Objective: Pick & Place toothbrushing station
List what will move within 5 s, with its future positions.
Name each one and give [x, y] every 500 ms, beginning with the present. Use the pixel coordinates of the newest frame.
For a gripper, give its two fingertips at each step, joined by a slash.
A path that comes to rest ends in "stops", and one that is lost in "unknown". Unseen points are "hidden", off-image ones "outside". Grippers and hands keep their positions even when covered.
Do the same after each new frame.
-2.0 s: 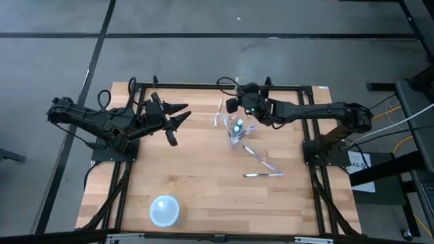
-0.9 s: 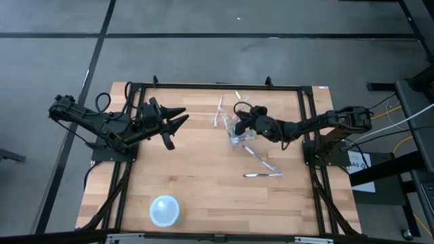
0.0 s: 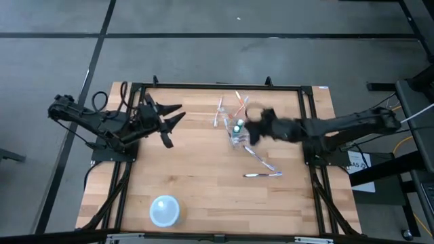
purple and white toothbrush: [263, 175] [263, 175] [263, 175] [263, 167] [262, 159] [262, 150] [261, 145] [261, 139] stops
purple and white toothbrush: [259, 158] [259, 158] [259, 158] [260, 154] [260, 150] [261, 146] [261, 140] [262, 135] stops
robot's left gripper: [183, 106]/[186, 113] [173, 97]/[177, 103] [176, 103]/[179, 110] [176, 104]/[178, 111] [175, 103]/[177, 111] [175, 103]/[177, 110] [175, 101]/[176, 108] [172, 96]/[174, 103] stops
robot's right gripper: [242, 125]/[245, 123] [269, 174]/[272, 175] [270, 178]/[273, 179] [270, 176]/[273, 177] [268, 156]/[271, 157] [271, 148]/[274, 149] [272, 136]/[274, 137] [260, 122]/[262, 123] [267, 119]/[270, 119] [264, 125]/[267, 125] [260, 123]/[266, 123]

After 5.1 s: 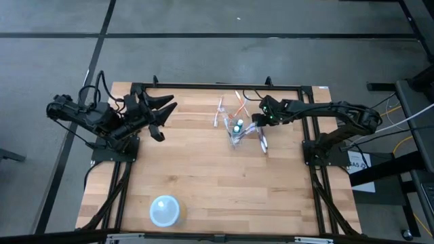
robot's right gripper: [260, 123]/[265, 123] [257, 127]/[263, 126] [259, 124]/[262, 124] [260, 122]/[260, 122] [264, 120]/[264, 120] [267, 122]/[267, 122] [262, 118]/[267, 118] [257, 110]/[261, 111] [264, 113]/[268, 114] [255, 116]/[259, 116] [253, 117]/[257, 118]

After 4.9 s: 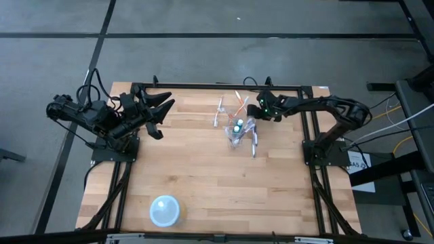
purple and white toothbrush: [254, 140] [252, 139] [243, 137] stops
purple and white toothbrush: [255, 129] [253, 128] [252, 126] [245, 129] [245, 129] [245, 129] hidden hidden [245, 129] stops
robot's left gripper: [172, 93]/[175, 100] [172, 93]/[175, 100] [172, 93]/[174, 99] [169, 90]/[172, 96] [168, 89]/[171, 95] [168, 89]/[171, 95] [168, 91]/[171, 97] [165, 93]/[169, 99] [163, 92]/[167, 98] [161, 90]/[165, 96] [160, 89]/[164, 95]
robot's right gripper: [254, 116]/[257, 117] [254, 116]/[257, 116] [256, 108]/[256, 108] [257, 110]/[257, 110] [245, 126]/[245, 126] [236, 123]/[237, 121] [237, 128]/[241, 120] [237, 130]/[239, 120] [234, 129]/[236, 120] [230, 123]/[232, 117] [230, 123]/[230, 123]

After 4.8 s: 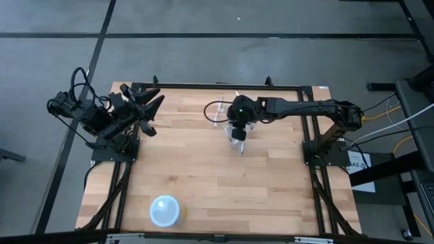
robot's right gripper: [230, 123]/[230, 119] [231, 115]/[231, 115] [236, 127]/[236, 127] [233, 134]/[233, 134] [234, 142]/[234, 142] [238, 141]/[240, 139] [258, 135]/[261, 133] [274, 138]/[278, 138] [261, 152]/[263, 151] [256, 160]/[256, 157] [246, 159]/[247, 156]

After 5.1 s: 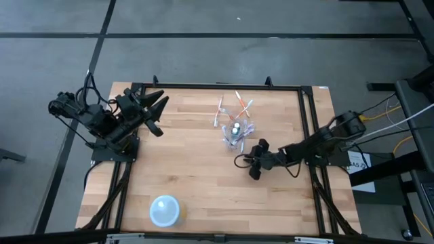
purple and white toothbrush: [243, 137] [243, 137] [249, 134] [239, 186] [243, 193] [244, 194] [245, 195] [247, 187] [242, 163] [237, 138] [234, 131]
robot's left gripper: [164, 91]/[169, 97] [164, 91]/[169, 97] [164, 91]/[169, 97] [164, 91]/[168, 96] [163, 91]/[167, 97] [162, 93]/[166, 99] [158, 92]/[161, 99] stops
robot's right gripper: [244, 160]/[245, 156] [240, 154]/[242, 151] [240, 151]/[241, 151] [238, 197]/[238, 197] [249, 221]/[253, 218] [244, 197]/[250, 195] [242, 183]/[247, 181] [243, 175]/[243, 175] [242, 140]/[242, 140] [237, 119]/[237, 119] [240, 131]/[240, 131]

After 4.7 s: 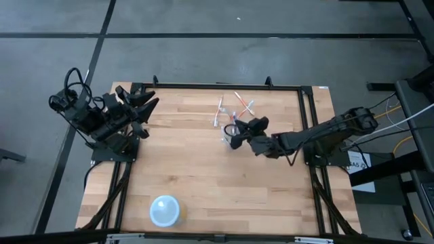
purple and white toothbrush: [235, 129] [233, 132] [231, 135] [230, 138] [230, 138] [230, 138] [229, 138] [222, 139] [230, 141] [237, 142] [237, 142]
robot's left gripper: [155, 92]/[159, 98] [155, 93]/[158, 99] [158, 95]/[162, 100] [170, 103]/[174, 108] [185, 105]/[187, 110] [201, 101]/[205, 102] [212, 112]/[219, 113] [213, 114]/[218, 115] [217, 115]/[223, 115] [225, 107]/[230, 107] [210, 104]/[216, 105]
robot's right gripper: [236, 121]/[236, 121] [239, 139]/[240, 139] [239, 143]/[242, 141] [264, 129]/[267, 125] [277, 122]/[280, 119] [279, 128]/[281, 125] [286, 130]/[288, 126] [291, 129]/[292, 124] [294, 127]/[296, 122] stops

